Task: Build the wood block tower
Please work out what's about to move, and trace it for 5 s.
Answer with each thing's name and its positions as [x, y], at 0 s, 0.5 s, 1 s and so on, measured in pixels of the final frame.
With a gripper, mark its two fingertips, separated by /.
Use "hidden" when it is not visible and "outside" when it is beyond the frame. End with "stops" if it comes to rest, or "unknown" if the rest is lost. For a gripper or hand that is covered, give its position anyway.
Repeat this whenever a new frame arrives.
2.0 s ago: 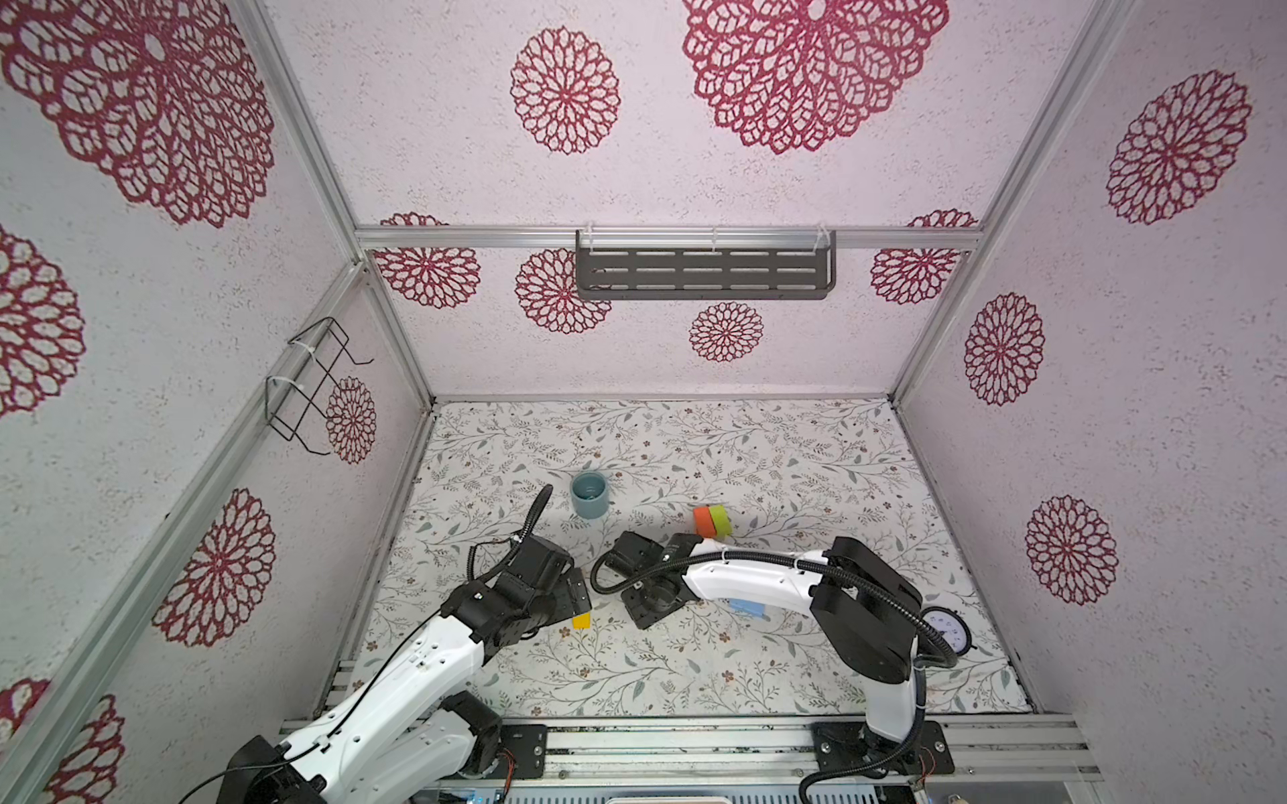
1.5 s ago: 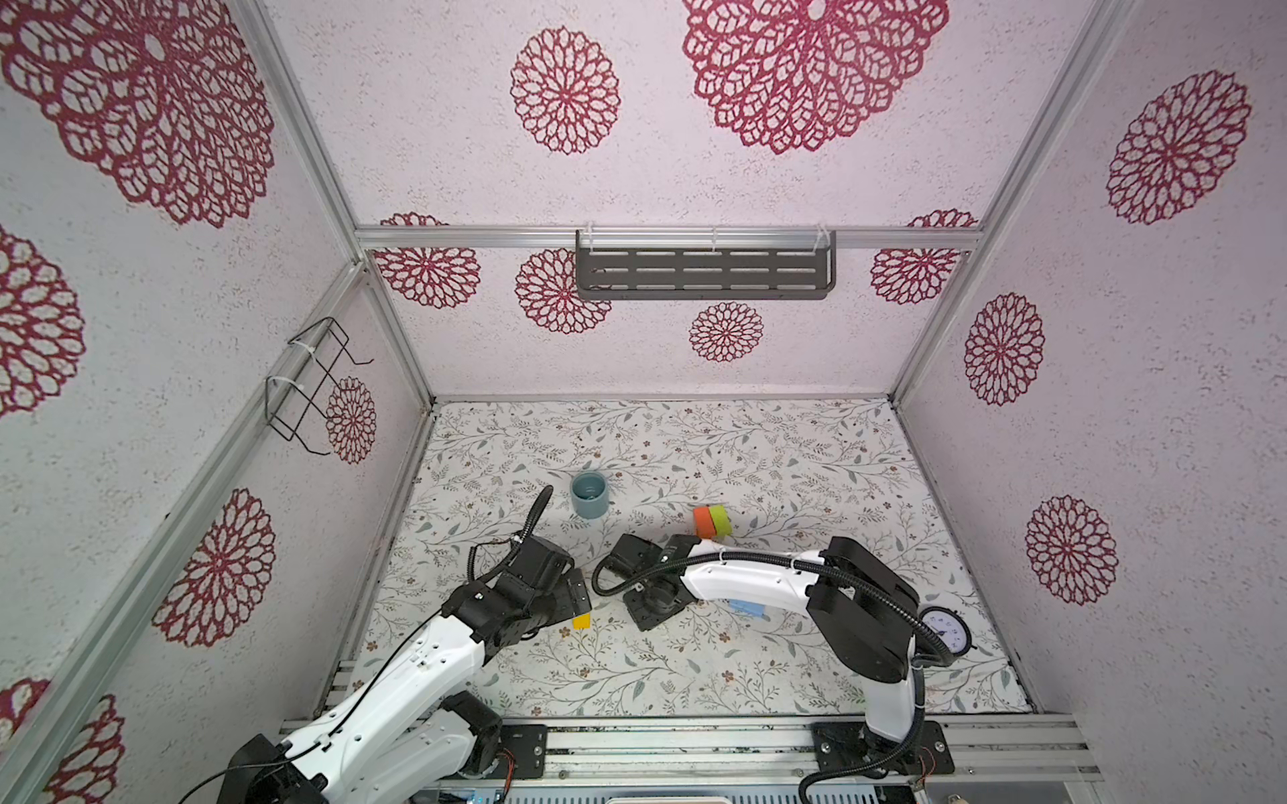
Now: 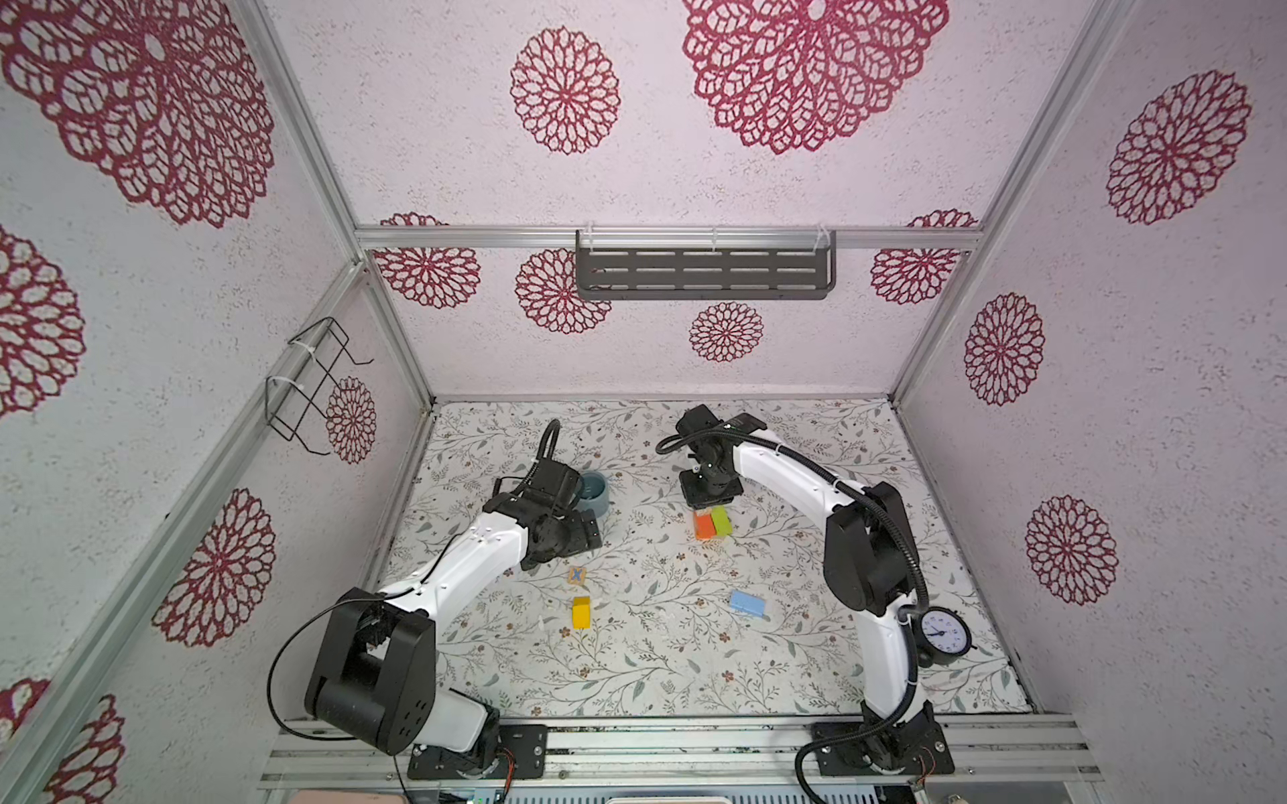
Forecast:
robot's left gripper: [545, 553]/[593, 537] [546, 551]/[593, 535] [547, 553]/[594, 536] [547, 553]/[594, 536] [547, 553]/[594, 536] [546, 553]/[594, 536] [554, 559]/[588, 549] [568, 568]/[597, 562] [567, 576]/[595, 571] stops
robot's right gripper: [694, 505]/[708, 502] [696, 507]/[710, 504] [699, 516]/[712, 514] [697, 511]/[710, 509] [695, 511]/[712, 508] [695, 511]/[712, 507] [692, 486]/[726, 482] [707, 495]/[742, 491] [712, 498]/[750, 494] stops

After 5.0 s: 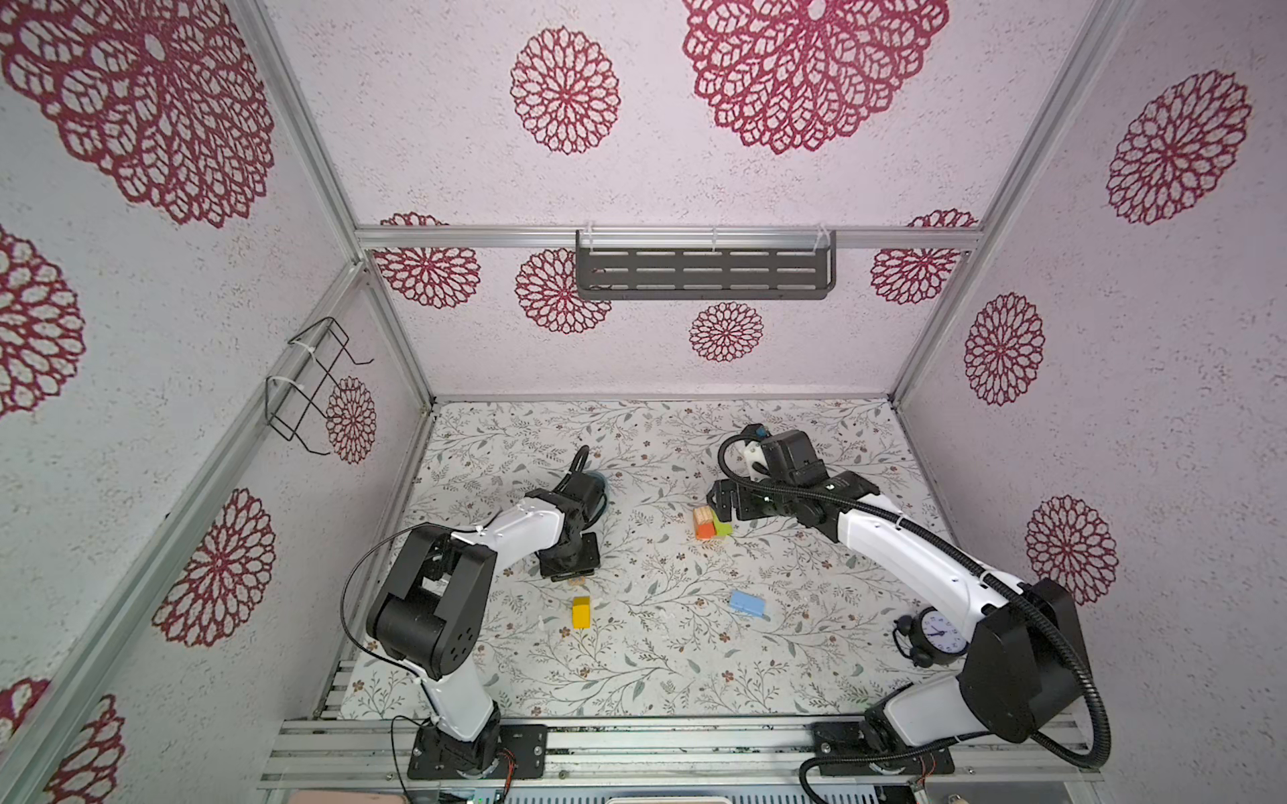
small natural wood block: [577, 577] [591, 539] [636, 504] [678, 490] hidden hidden hidden hidden [720, 511] stops
robot's left gripper: [570, 576]/[586, 573] [591, 536]/[608, 533] [633, 504]/[649, 503] [679, 489]/[695, 489] [713, 496]/[729, 495] [722, 501]/[738, 500] [718, 501]/[734, 500] stops
robot's right gripper: [709, 498]/[754, 493] [730, 507]/[775, 507] [767, 513]/[810, 526] [776, 509]/[814, 530] [777, 513]/[812, 536] stops

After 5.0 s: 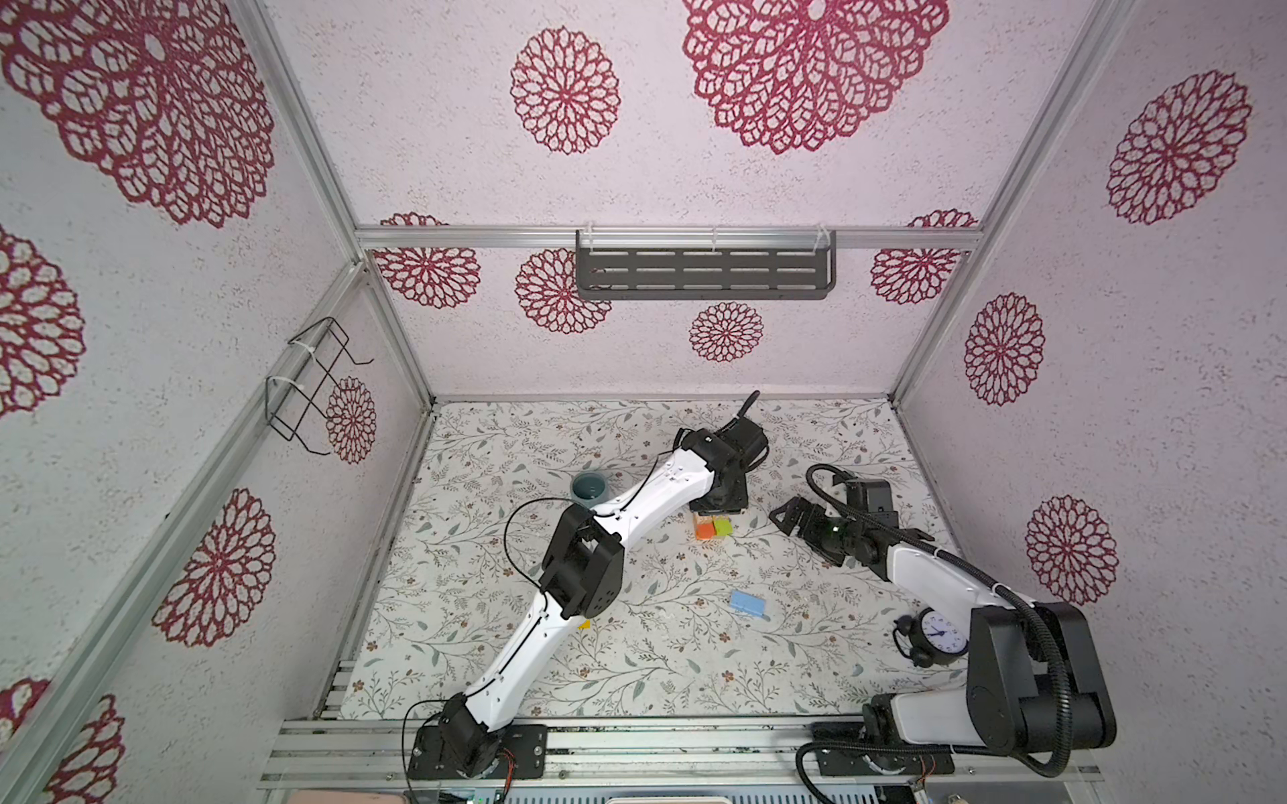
robot's left gripper: [712, 508]/[728, 507] [711, 508]/[730, 506] [705, 493]/[730, 491] [650, 488]/[677, 483] [661, 508]/[686, 504] [668, 517]/[692, 512] stops
robot's right gripper: [772, 516]/[805, 539] [772, 516]/[805, 539] [773, 515]/[809, 537] [760, 507]/[803, 521] [744, 511]/[788, 518] [739, 511]/[783, 516] [733, 510]/[776, 515] stops

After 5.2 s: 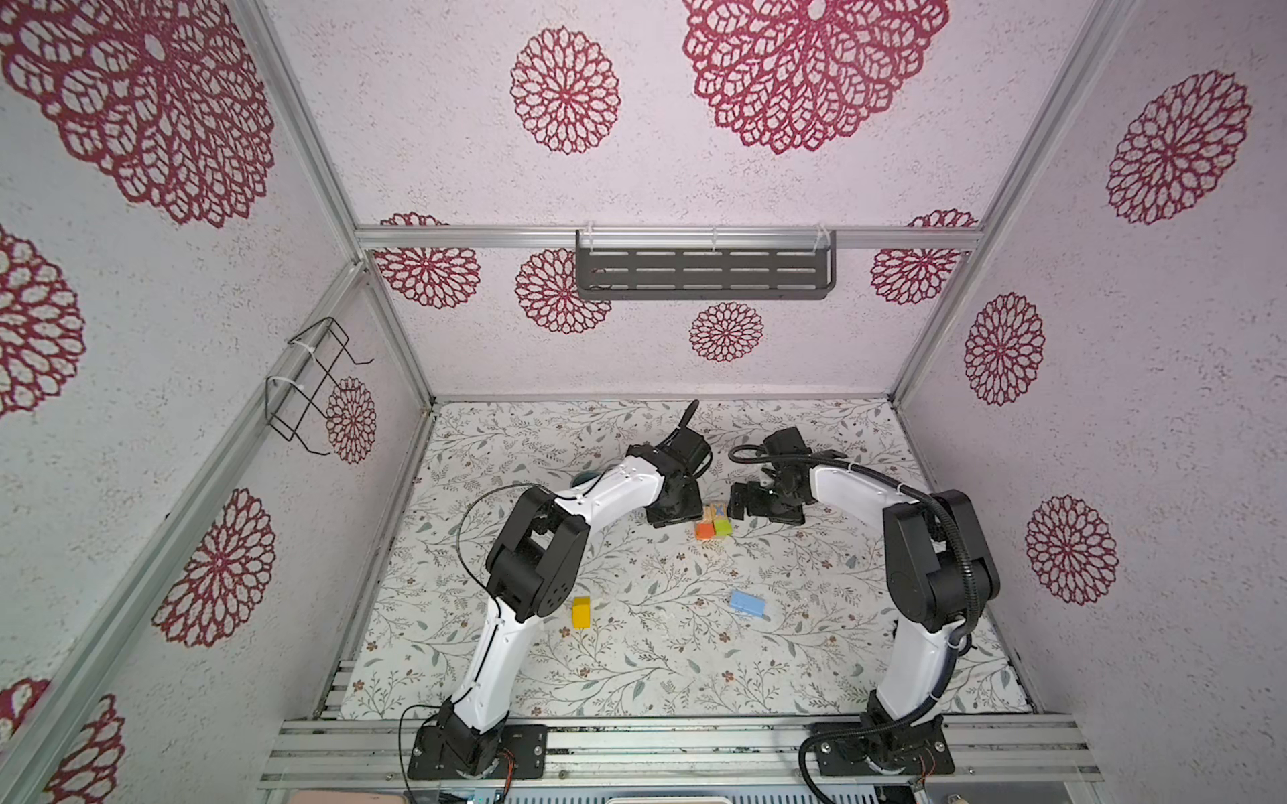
robot's left gripper: [671, 520]/[695, 516] [671, 520]/[695, 515] [661, 515]/[692, 510] [625, 513]/[668, 505] [595, 564]/[646, 557] [586, 593]/[636, 585] [585, 593]/[634, 586] [582, 597]/[632, 589] [579, 599]/[629, 592] [580, 594]/[630, 587] [581, 551]/[631, 541]
robot's right gripper: [729, 513]/[771, 517] [727, 514]/[769, 518] [737, 503]/[782, 507] [754, 517]/[803, 521] [749, 573]/[798, 580] [739, 587]/[781, 597] [730, 588]/[773, 599] [726, 595]/[765, 604] [724, 597]/[758, 605] [714, 588]/[747, 592] [700, 535]/[733, 533]

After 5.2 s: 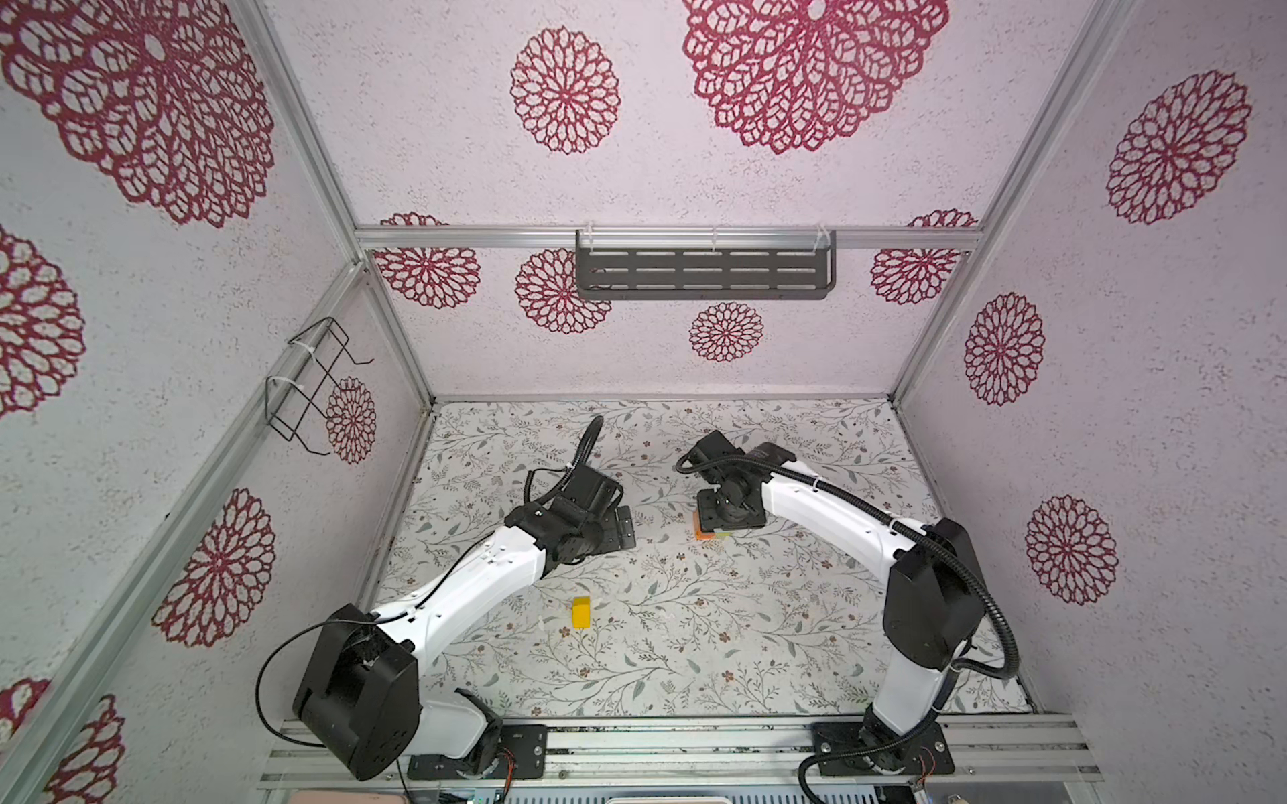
robot's left gripper: [577, 539]/[628, 529] [572, 528]/[622, 516] [572, 529]/[621, 517] [572, 531]/[621, 519] [573, 531]/[622, 519] [571, 534]/[620, 522] [560, 576]/[581, 570] [561, 617]/[566, 616] [570, 626]/[571, 626] [604, 606]/[605, 605] [626, 583]/[629, 582]
robot's right gripper: [709, 521]/[741, 518] [703, 506]/[733, 501] [702, 509]/[732, 505] [699, 509]/[729, 506] [697, 508]/[729, 505] [696, 507]/[731, 503] [711, 492]/[749, 492] [728, 520]/[766, 522] [730, 518]/[768, 521] [733, 519]/[772, 522] [738, 516]/[779, 519]

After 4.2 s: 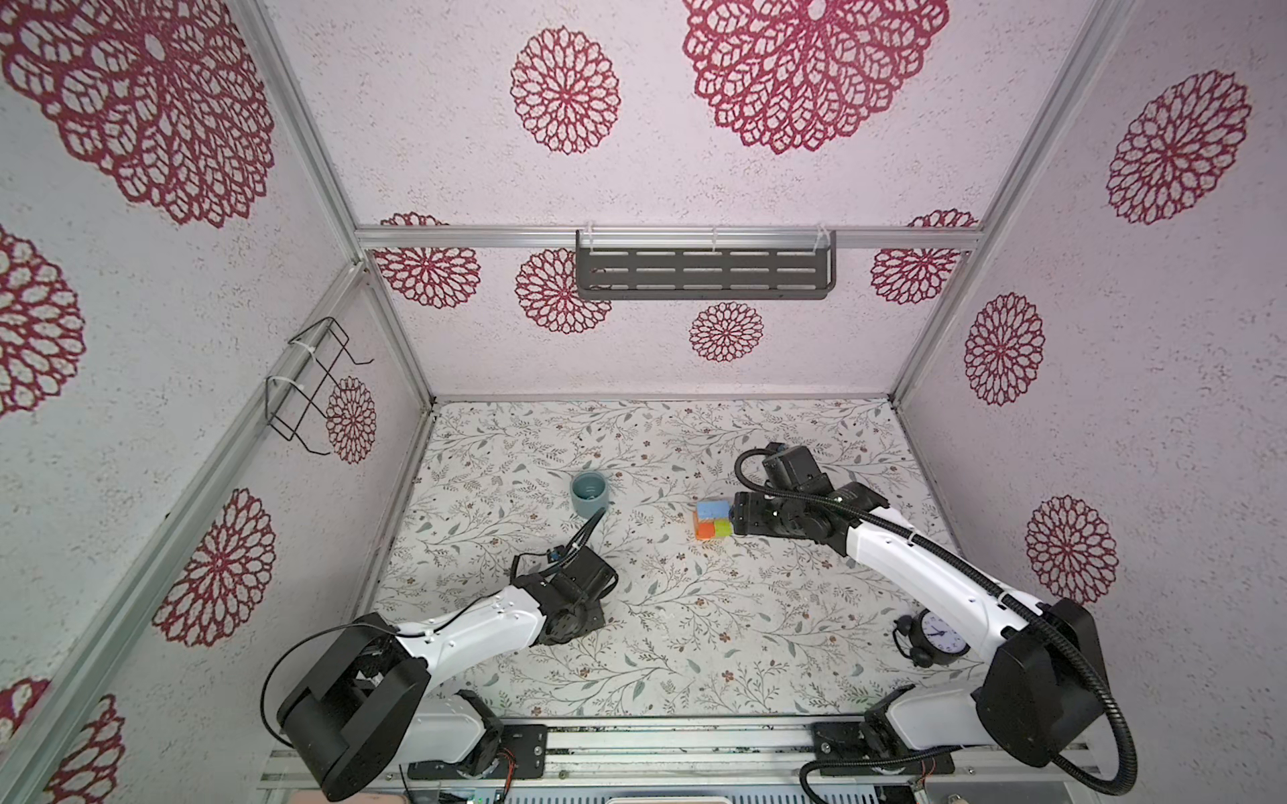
yellow block: hidden hidden hidden hidden hidden hidden hidden hidden [591, 587] [612, 539] [644, 513]
robot's left gripper: [582, 621]/[583, 620] [617, 596]/[618, 595] [615, 573]/[640, 572] [579, 589]/[616, 590] [573, 604]/[615, 608] [563, 600]/[605, 603] [566, 589]/[604, 591] [578, 579]/[602, 580] [583, 578]/[599, 579] [601, 532]/[619, 533] [651, 491]/[667, 493]
robot's right gripper: [731, 515]/[770, 518] [737, 517]/[776, 520] [738, 515]/[781, 518] [731, 522]/[775, 521] [726, 527]/[770, 524] [724, 524]/[768, 520] [728, 519]/[772, 515] [727, 509]/[772, 505] [728, 508]/[772, 504] [735, 501]/[779, 502] [769, 491]/[810, 504]

